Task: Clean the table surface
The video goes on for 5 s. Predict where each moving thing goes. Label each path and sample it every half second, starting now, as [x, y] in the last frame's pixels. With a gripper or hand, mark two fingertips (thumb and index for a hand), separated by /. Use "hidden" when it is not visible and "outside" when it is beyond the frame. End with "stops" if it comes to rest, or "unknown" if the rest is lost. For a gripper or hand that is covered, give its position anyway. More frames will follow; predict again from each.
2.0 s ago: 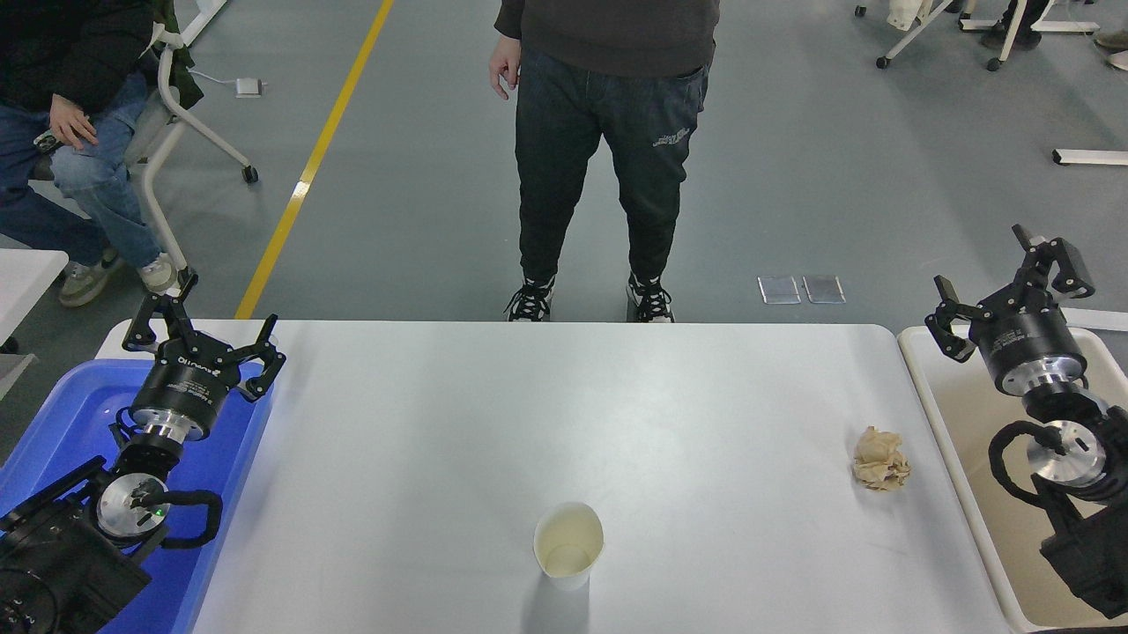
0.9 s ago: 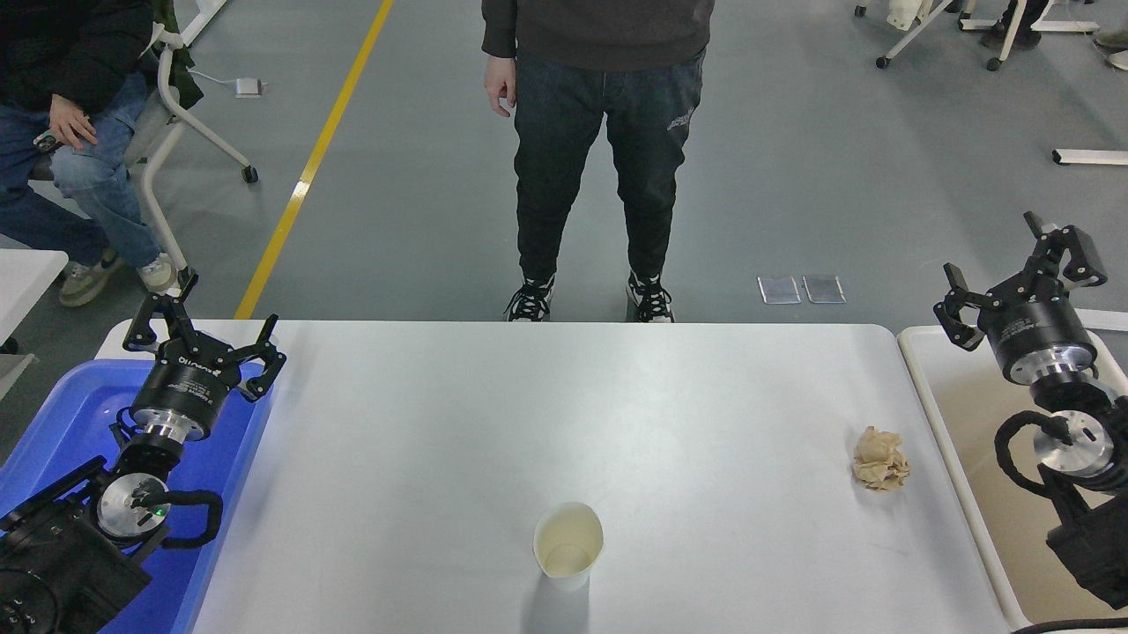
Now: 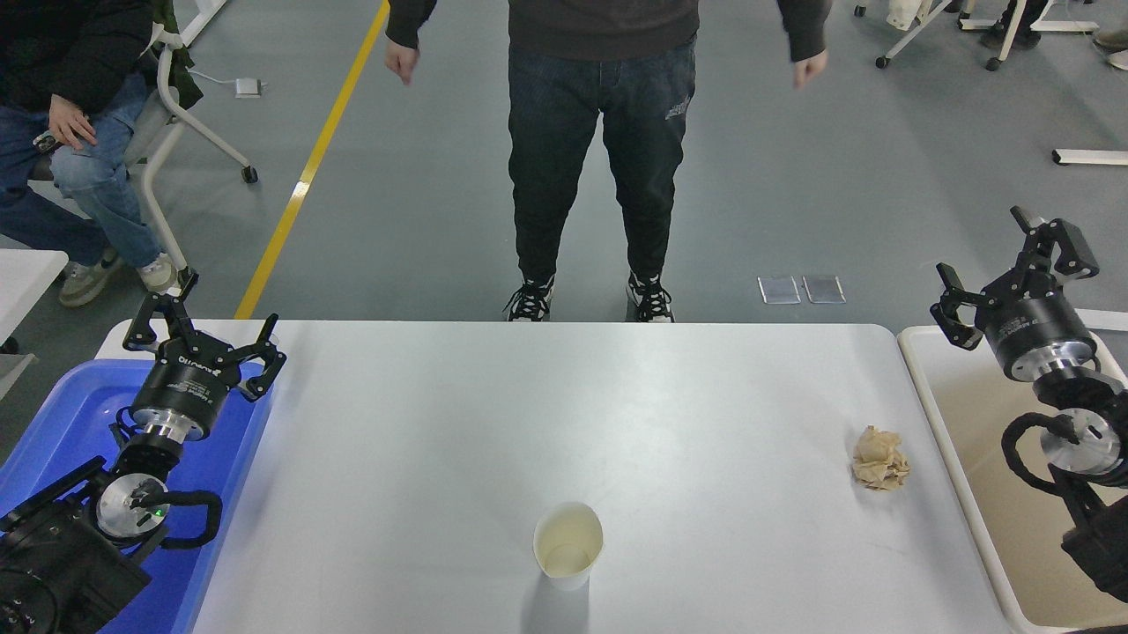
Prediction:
white paper cup: [567, 546] [567, 546] [567, 546] [567, 546] [567, 546] [567, 546] [567, 546] [567, 546] [551, 534] [562, 469] [593, 386]
standing person's left hand: [416, 63]/[407, 85] [559, 18]/[545, 30] [484, 56]/[473, 65] [523, 92]/[512, 101] [491, 31]/[485, 39] [568, 58]/[557, 69] [457, 42]/[449, 50] [516, 126]/[503, 133] [552, 124]/[540, 131] [582, 113]/[571, 124] [595, 101]/[583, 109]
standing person's right hand: [797, 81]/[807, 79] [619, 25]/[631, 37] [679, 47]/[690, 54] [722, 80]/[734, 86] [754, 28]/[765, 30] [665, 40]/[678, 45] outside [694, 107]/[707, 111] [733, 86]/[744, 89] [767, 55]/[777, 58] [760, 110]/[772, 115]
robot's right gripper: [1021, 204]/[949, 256] [919, 176]/[881, 243] [801, 188]/[806, 243] [651, 265]/[688, 289] [495, 471]/[555, 431] [506, 536]/[557, 475] [542, 534]/[585, 481] [564, 520]/[564, 520] [555, 517]/[555, 517] [564, 451]/[564, 451] [602, 362]/[602, 362]

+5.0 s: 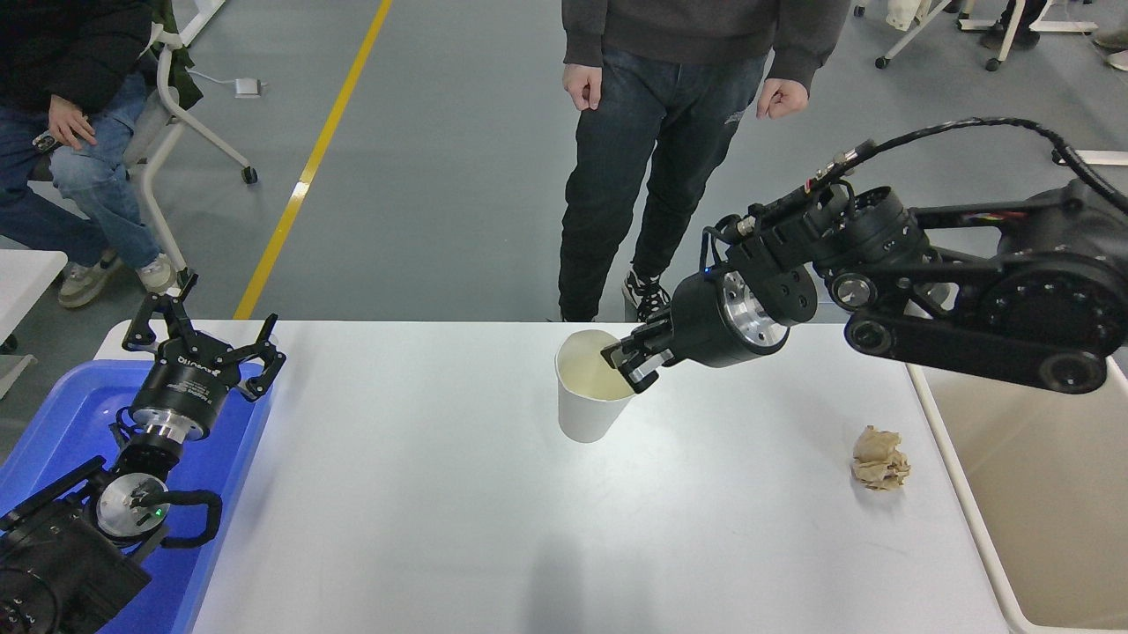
white paper cup: [594, 384] [639, 342] [747, 297] [972, 278] [1104, 315] [1117, 401] [1110, 455] [1080, 488] hidden hidden hidden
standing person's left hand: [596, 100]/[583, 109] [584, 93]/[571, 104] [627, 114]/[612, 125] [569, 95]/[557, 102] outside outside [604, 94]/[592, 102] [611, 97]/[599, 106] [618, 104]/[605, 112] stops
standing person's right hand: [760, 111]/[772, 116] [765, 52]/[774, 55] [758, 77]/[765, 80] [756, 79]/[765, 82] [756, 76]/[765, 79] outside outside [763, 88]/[772, 91] stops
robot's right gripper: [603, 360]/[603, 360] [646, 322]/[646, 322] [766, 276]/[766, 276] [997, 256]/[997, 256] outside outside outside [1088, 479]/outside [1106, 467]/outside [1062, 384]/[1061, 449] [1006, 246]/[955, 303]

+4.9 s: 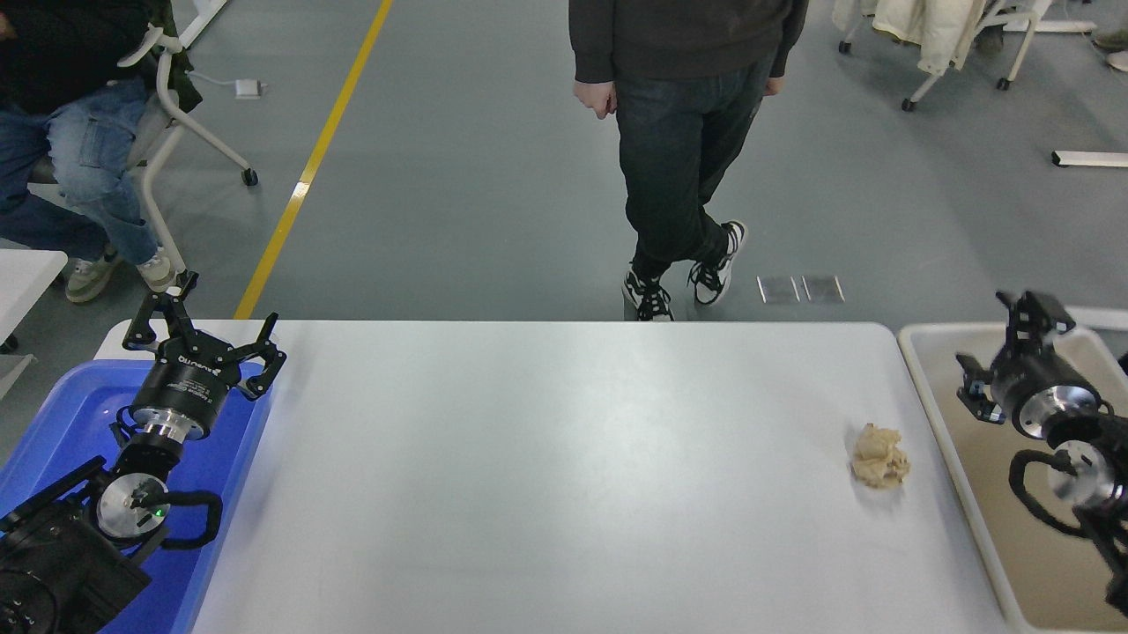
robot's right gripper: [1007, 270]/[962, 328] [967, 206]/[907, 256] [952, 204]/[891, 253] [926, 198]/[878, 256] [856, 205]/[856, 268] [813, 290]/[858, 323] [828, 326]/[885, 341] [833, 367]/[895, 369] [822, 402]/[884, 388] [816, 421]/[877, 401] [825, 444]/[884, 421]

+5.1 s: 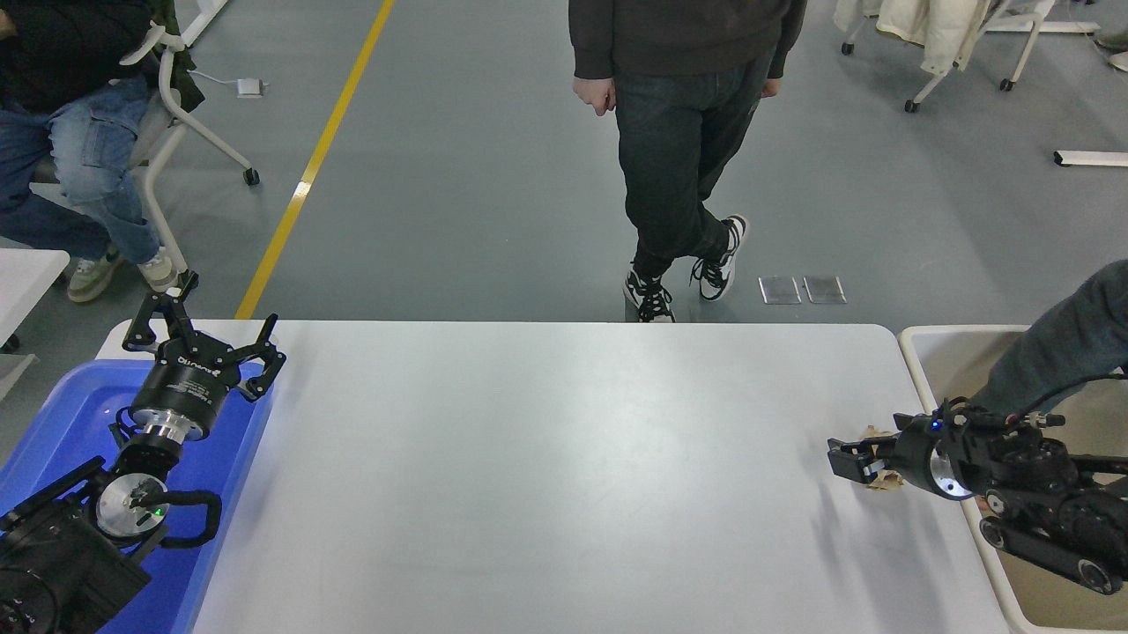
crumpled brown paper: [880, 460] [880, 460] [888, 455] [870, 431] [916, 387] [990, 327] [1042, 308] [1095, 306] [1125, 352] [1121, 429] [1106, 467]
robot's right gripper: [825, 448]/[884, 425] [836, 459]/[895, 436] [869, 461]/[875, 458] [857, 434]/[857, 434] [896, 393]/[896, 393] [968, 330]/[968, 330] [1017, 306]/[1017, 306] [1092, 293]/[1092, 293] outside outside [1120, 458]/[1120, 458]

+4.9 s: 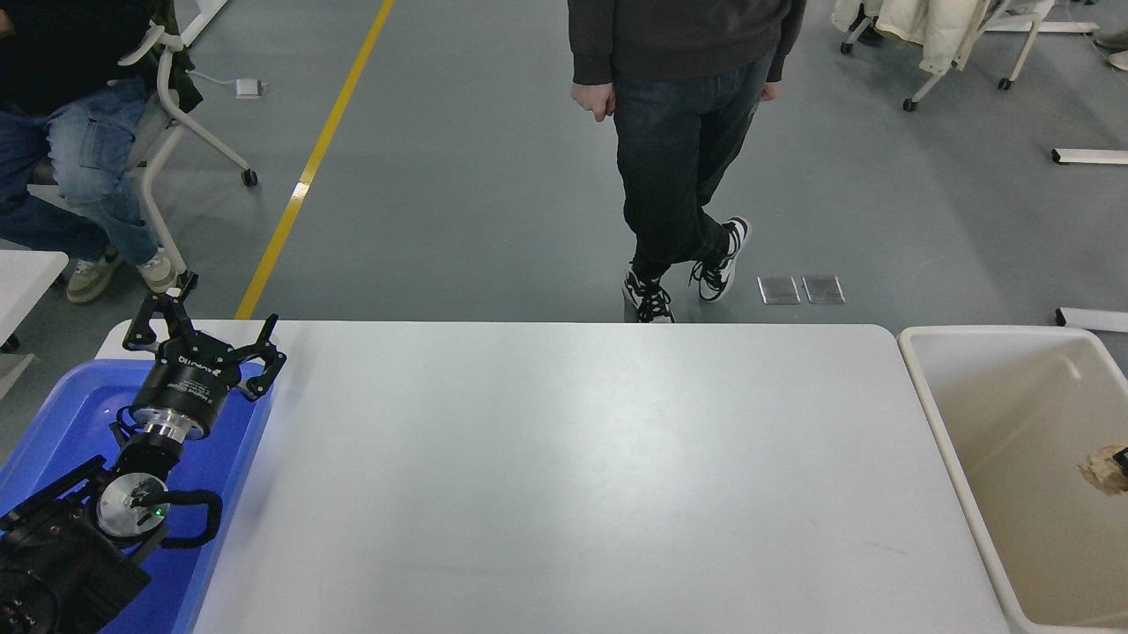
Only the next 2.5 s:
crumpled brown paper: [1109, 468] [1093, 460] [1081, 442] hidden hidden hidden
robot's right gripper: [1126, 457]/[1126, 457] [1107, 450]/[1107, 450] [1081, 410]/[1121, 468] [1092, 393]/[1120, 455] [1103, 312]/[1071, 373] [1014, 253]/[949, 303]

